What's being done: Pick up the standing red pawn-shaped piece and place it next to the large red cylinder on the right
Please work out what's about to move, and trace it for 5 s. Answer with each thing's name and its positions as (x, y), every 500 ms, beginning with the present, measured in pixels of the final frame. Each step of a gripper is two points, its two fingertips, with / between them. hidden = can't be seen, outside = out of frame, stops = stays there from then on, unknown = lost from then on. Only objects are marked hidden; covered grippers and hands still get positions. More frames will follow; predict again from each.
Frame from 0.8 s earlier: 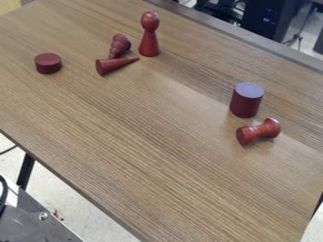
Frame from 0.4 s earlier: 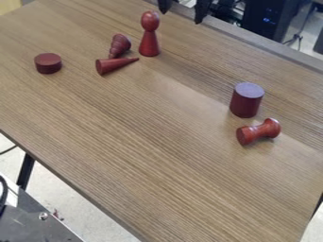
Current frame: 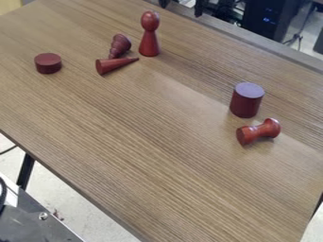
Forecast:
red wooden pawn with round head and conical body: (149, 34) (149, 34) (149, 34) (149, 34) (149, 34) (149, 34) (156, 36) (171, 42) (187, 48) (206, 57) (235, 77)
large dark red cylinder: (247, 100) (247, 100) (247, 100) (247, 100) (247, 100) (247, 100) (247, 100) (247, 100) (247, 100) (248, 101) (256, 107)
black robot gripper: (164, 8)/(197, 17) (151, 3)/(186, 11) (138, 7)/(173, 12) (132, 13)/(167, 14) (131, 21)/(166, 21) (133, 27)/(164, 27) (140, 32)/(169, 33) (156, 38)/(184, 39) (172, 43)/(198, 45) (191, 51)/(216, 55) (223, 70)/(245, 77)

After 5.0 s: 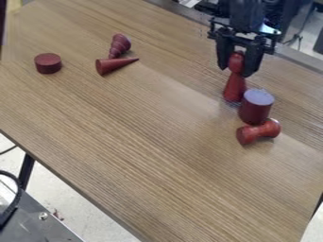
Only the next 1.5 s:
red wooden pawn with round head and conical body: (235, 77) (231, 76) (227, 75) (223, 75)
black robot gripper: (223, 70)/(245, 77) (219, 68)/(242, 77) (211, 67)/(240, 78) (205, 66)/(238, 79)

